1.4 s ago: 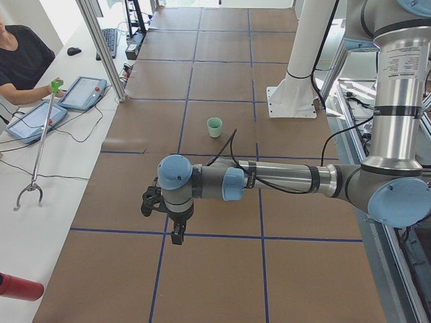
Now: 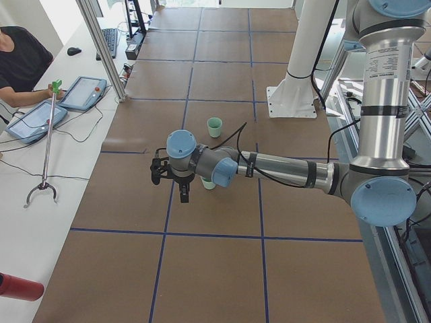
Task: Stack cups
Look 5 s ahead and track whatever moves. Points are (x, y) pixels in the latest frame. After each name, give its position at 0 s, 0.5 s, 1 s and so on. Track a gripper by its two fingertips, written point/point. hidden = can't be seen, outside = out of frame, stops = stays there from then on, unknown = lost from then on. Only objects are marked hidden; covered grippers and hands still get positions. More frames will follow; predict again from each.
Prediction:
light green cup: (209, 179) (209, 179) (209, 179) (209, 179) (209, 173) (210, 159) (211, 143) (212, 125) (214, 112) (214, 117) (214, 122)
robot gripper: (185, 203)/(185, 198) (203, 199)/(204, 194) (207, 195)/(208, 190) (210, 191)/(210, 185) (211, 183)/(211, 177) (210, 169)/(211, 165) (212, 151)/(212, 146) (214, 132)/(214, 128) (215, 116)/(215, 112) (215, 119)/(215, 115) (215, 123)/(214, 119)

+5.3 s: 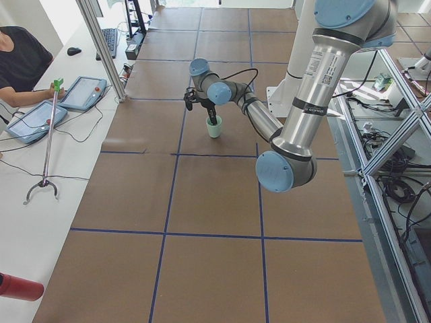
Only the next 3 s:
robot gripper: (215, 124)/(214, 120) (199, 136)/(200, 132) (183, 147)/(186, 144) (173, 169)/(176, 166) (174, 218)/(178, 215) (179, 239)/(183, 234) (185, 245)/(189, 240)

